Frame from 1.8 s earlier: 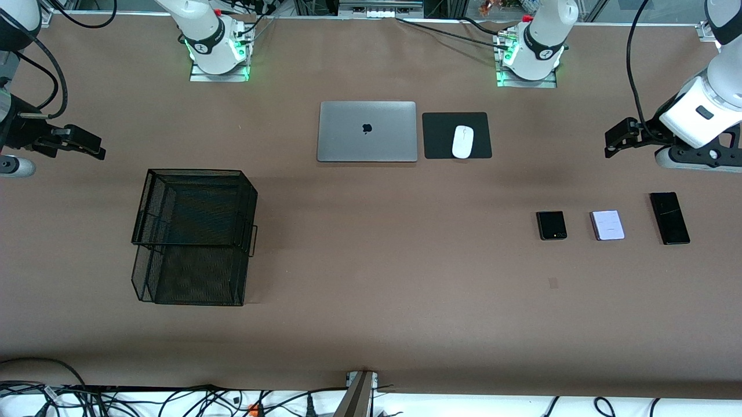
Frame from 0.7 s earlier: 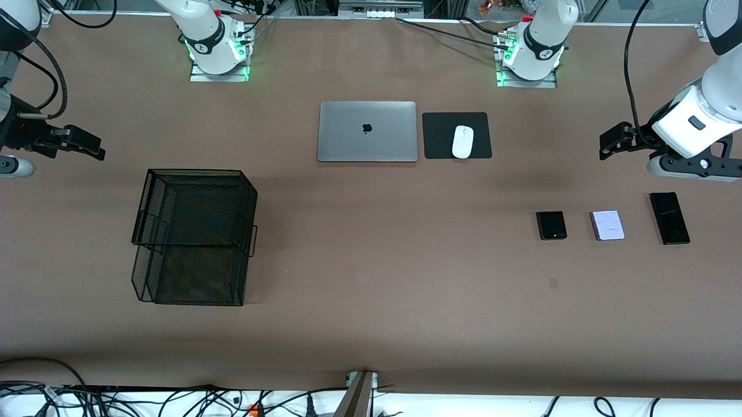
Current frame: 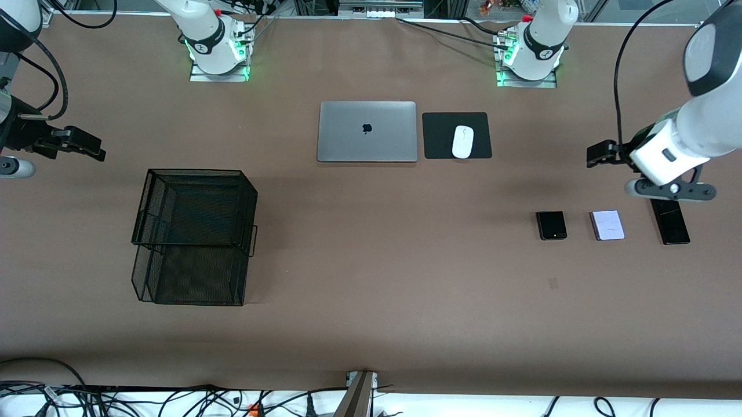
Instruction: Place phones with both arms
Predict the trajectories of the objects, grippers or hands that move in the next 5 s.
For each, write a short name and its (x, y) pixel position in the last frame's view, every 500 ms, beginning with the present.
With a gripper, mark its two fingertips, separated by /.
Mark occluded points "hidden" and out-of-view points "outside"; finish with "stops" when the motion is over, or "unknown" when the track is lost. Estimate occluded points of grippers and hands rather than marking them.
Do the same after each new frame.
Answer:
small square black folded phone: (552, 225) (552, 225) (552, 225) (552, 225) (553, 226) (555, 227) (497, 225) (431, 222) (365, 219) (353, 221) (352, 221)
robot's left gripper: (589, 163)/(632, 167) (562, 203)/(598, 207) (548, 218)/(581, 221) (539, 222)/(569, 223) (538, 223)/(567, 224) (542, 226)/(566, 227) (508, 224)/(537, 228) (392, 214)/(419, 218) (344, 214)/(368, 218) (336, 214)/(365, 219) (362, 213)/(393, 216)

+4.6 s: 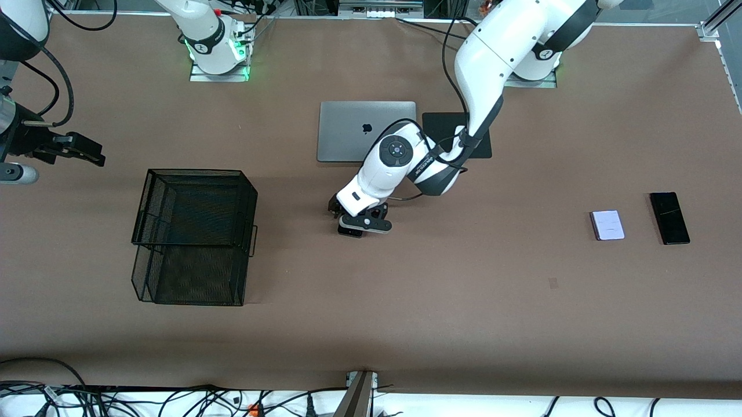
small square black folded phone: (352, 221) (352, 221) (352, 221) (352, 221) (352, 221) (352, 221) (352, 221) (352, 221) (352, 222) (348, 217) (291, 213)
lavender folded phone: (607, 225) (607, 225) (607, 225) (607, 225) (607, 225) (607, 225) (610, 225) (612, 226) (619, 226) (612, 224) (544, 219)
robot's left gripper: (336, 214)/(366, 219) (374, 211)/(406, 213) (481, 209)/(518, 210) (583, 215)/(621, 213) (605, 232)/(640, 233) (595, 223)/(627, 224) (594, 224)/(624, 224) (597, 228)/(623, 227) (598, 226)/(626, 227) (596, 222)/(629, 224) (533, 214)/(563, 219)
robot's right gripper: (56, 160)/(101, 162) (72, 168)/(117, 169) (125, 177)/(168, 179) (234, 172)/(274, 176) (312, 164)/(348, 169) (330, 191)/(362, 194) (329, 213)/(360, 218) (335, 220)/(364, 225) (340, 222)/(363, 225) (336, 214)/(363, 220) (283, 206)/(313, 211)

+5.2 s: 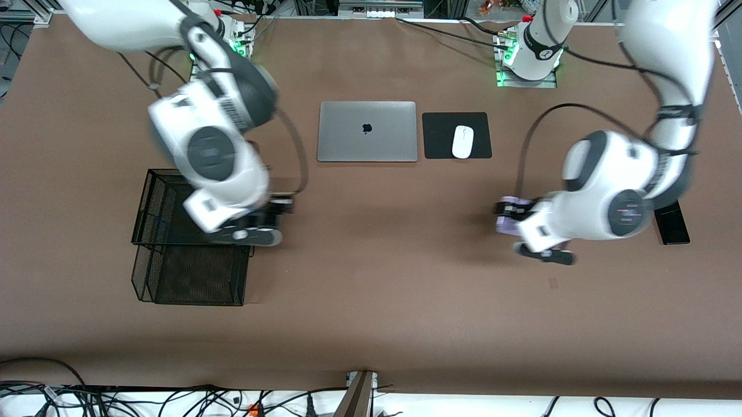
small square black folded phone: (262, 213) (147, 212) (153, 212) (161, 211) stops
lavender folded phone: (514, 217) (401, 215) (381, 216) (363, 217) (351, 218) stops
robot's left gripper: (499, 211)/(528, 218) (390, 209)/(418, 212) (343, 213)/(367, 216) (337, 217)/(366, 220) (411, 214)/(445, 213) (529, 219)/(568, 220) (628, 226)/(666, 228) (660, 229)/(695, 233) (660, 216)/(693, 219) (658, 217)/(690, 220) (658, 219)/(685, 221)
robot's right gripper: (246, 209)/(279, 212) (134, 213)/(169, 211) (122, 211)/(152, 208) (147, 212)/(174, 208) (138, 218)/(172, 215) (107, 206)/(147, 202) (200, 192)/(240, 192) (308, 181)/(345, 185) (333, 200)/(366, 202) (335, 212)/(365, 213) (336, 215)/(364, 216)

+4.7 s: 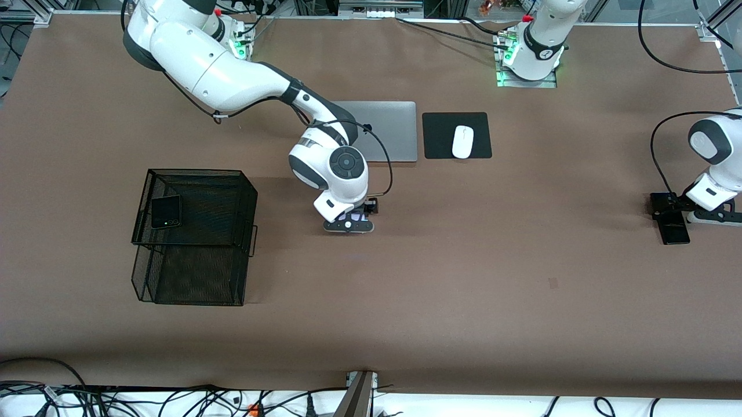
lavender folded phone: (351, 218) (351, 218) (358, 210) (321, 207) (222, 219) (176, 241) (175, 266) (178, 282) (187, 276) stops
long black smartphone: (669, 218) (669, 218) (674, 224) (644, 233) (554, 230) (469, 223) (402, 217) (355, 212) stops
robot's left gripper: (657, 217)/(689, 220) (658, 219)/(684, 222) (658, 225)/(685, 230) (637, 227)/(665, 238) (555, 231)/(579, 246) (417, 207)/(443, 215) (353, 212)/(377, 217) (343, 214)/(372, 220) (396, 214)/(430, 220) (504, 201)/(544, 209) (602, 186)/(648, 197)
robot's right gripper: (335, 214)/(365, 215) (337, 217)/(362, 218) (339, 211)/(367, 213) (310, 200)/(342, 203) (212, 214)/(248, 213) (107, 239)/(145, 232) (138, 272)/(170, 267) (165, 278)/(194, 275) (169, 274)/(201, 272) (132, 255)/(170, 253) (170, 210)/(211, 212)

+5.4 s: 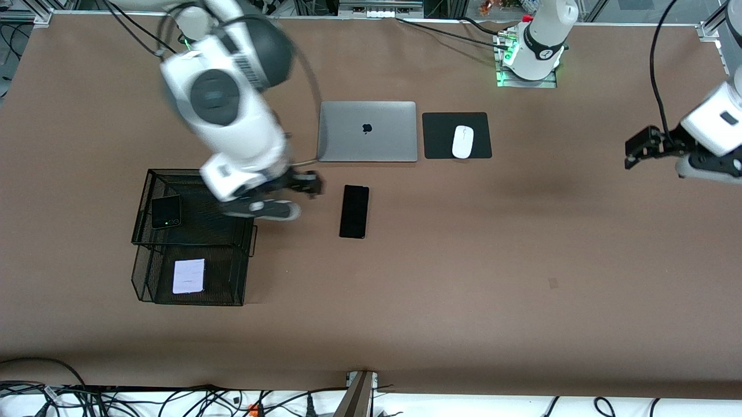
long black smartphone: (355, 212) (355, 212) (355, 212) (355, 212) (355, 212) (355, 212) (353, 213) (356, 206) (330, 196) (236, 200) (193, 208)
robot's left gripper: (627, 164)/(676, 172) (619, 157)/(667, 164) stops
robot's right gripper: (273, 191)/(313, 196) (337, 180)/(373, 186) (341, 191)/(372, 194) (338, 202)/(368, 205) (341, 204)/(370, 207) (344, 206)/(368, 209) (342, 207)/(365, 210) (344, 199)/(370, 202) (322, 177)/(352, 181) (229, 193)/(263, 193) (169, 198)/(201, 196)

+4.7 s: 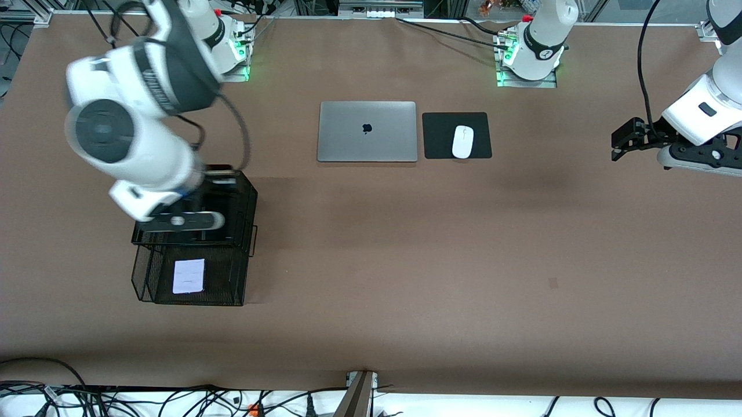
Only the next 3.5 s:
long black smartphone: (195, 204) (193, 210) (207, 210) (216, 210) stops
robot's right gripper: (195, 195)/(230, 194) (178, 199)/(208, 197) (199, 202)/(226, 199) (196, 206)/(230, 203) (164, 194)/(203, 192) (110, 161)/(155, 163) (44, 143)/(90, 147) (47, 143)/(93, 147)

